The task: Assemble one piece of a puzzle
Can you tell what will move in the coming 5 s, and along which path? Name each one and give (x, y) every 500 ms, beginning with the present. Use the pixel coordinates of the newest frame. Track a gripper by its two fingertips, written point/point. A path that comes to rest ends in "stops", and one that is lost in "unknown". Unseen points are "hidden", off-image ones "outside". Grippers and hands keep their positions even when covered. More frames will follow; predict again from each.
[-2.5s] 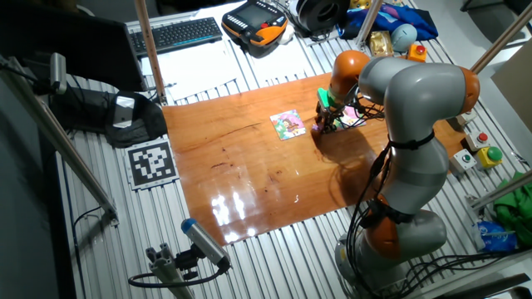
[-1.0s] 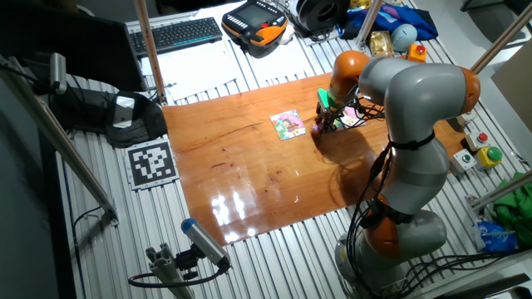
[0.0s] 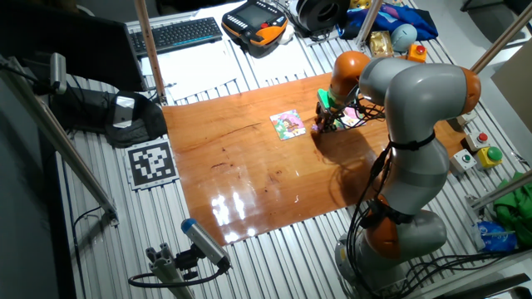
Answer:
small pink puzzle piece: (316, 127) (316, 127) (315, 127) (315, 125) (315, 125) (314, 124) (313, 124) (312, 125) (309, 125) (305, 124) (302, 123)
gripper: (318, 124)/(321, 131) (318, 124)/(321, 131) (318, 123)/(320, 129) (318, 122)/(320, 127) (317, 121)/(320, 126) (316, 120)/(319, 126) (314, 120)/(318, 126) (313, 120)/(317, 125) (311, 120)/(316, 125) (307, 120)/(313, 124) (306, 120)/(312, 123)

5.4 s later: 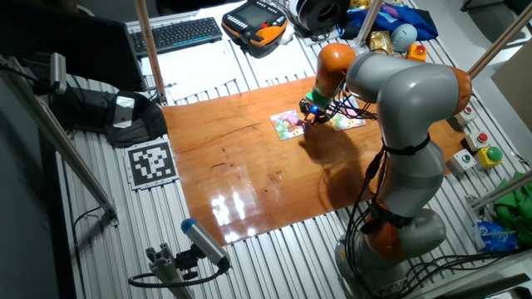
small pink puzzle piece: (301, 123) (302, 124) (302, 124) (300, 124) (297, 125) (295, 125) (294, 127) stops
gripper: (306, 120)/(312, 123) (306, 119)/(311, 124) (307, 119)/(311, 124) (306, 120)/(309, 125) (302, 121)/(304, 127) (299, 121)/(301, 127) stops

